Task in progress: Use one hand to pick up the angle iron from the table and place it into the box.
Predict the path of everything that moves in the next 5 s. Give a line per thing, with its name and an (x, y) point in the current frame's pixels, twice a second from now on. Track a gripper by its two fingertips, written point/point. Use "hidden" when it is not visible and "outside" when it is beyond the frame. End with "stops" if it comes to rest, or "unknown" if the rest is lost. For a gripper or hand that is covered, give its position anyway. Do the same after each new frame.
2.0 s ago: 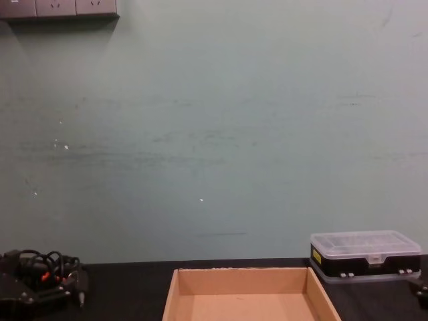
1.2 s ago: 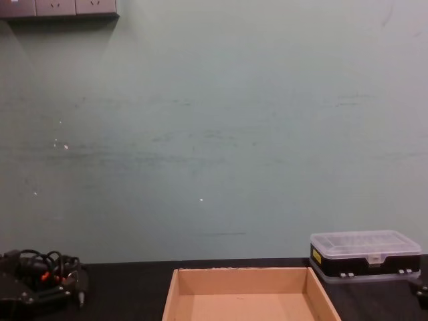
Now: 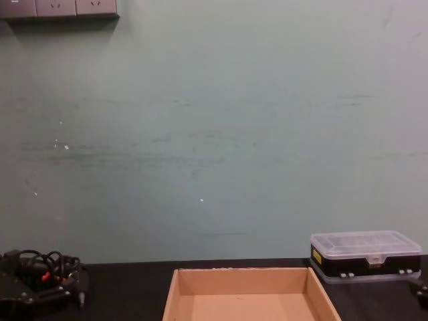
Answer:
robot's right gripper: (414, 287)/outside (398, 272)/outside (377, 266)/(404, 222) outside/(367, 279) outside outside outside outside outside outside outside

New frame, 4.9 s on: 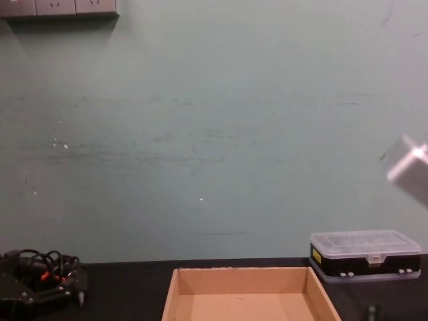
silver angle bracket: hidden (302, 267) (288, 285) (276, 304) (273, 311) stops
robot's right gripper: outside (297, 265)/(298, 259) (280, 283)/(282, 278) (274, 295)/(275, 290) (271, 303)/(279, 278) (297, 274)/(317, 231) (354, 288)/(359, 235) outside/(374, 284) outside/(339, 297) outside outside

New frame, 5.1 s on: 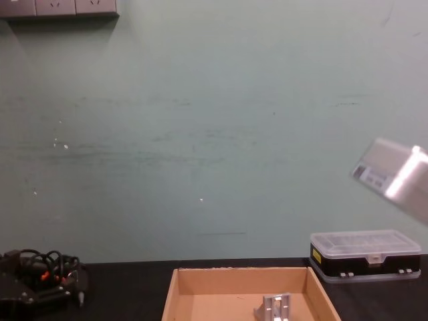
silver angle bracket: hidden hidden hidden hidden hidden hidden (257, 316) (252, 291) (249, 296) hidden hidden
robot's right gripper: outside outside outside outside outside outside outside/(238, 289) (228, 270)/(235, 244) (227, 304)/(233, 277) (227, 313)/(232, 286) outside/(239, 277)

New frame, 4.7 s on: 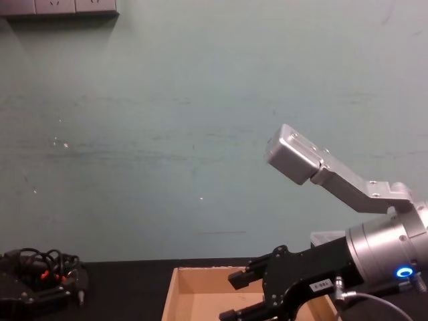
robot's right gripper: (226, 320)/(233, 285) (233, 316)/(244, 265) (223, 305)/(229, 247) outside/(188, 285) outside outside outside outside outside outside outside

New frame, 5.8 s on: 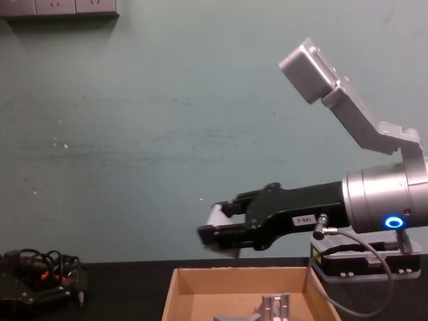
silver angle bracket: (222, 233) (259, 255) (263, 266) (244, 273) (230, 283) (227, 292) (225, 302) stops
robot's right gripper: (207, 235)/(220, 214) (247, 258)/(260, 239) (249, 271)/(263, 252) (226, 275)/(240, 257) (212, 284)/(226, 265) (206, 291)/(230, 259) (222, 255)/(251, 221) (299, 229)/(337, 198) (375, 254)/(421, 229) (378, 271)/(425, 247) (378, 270)/(425, 246)

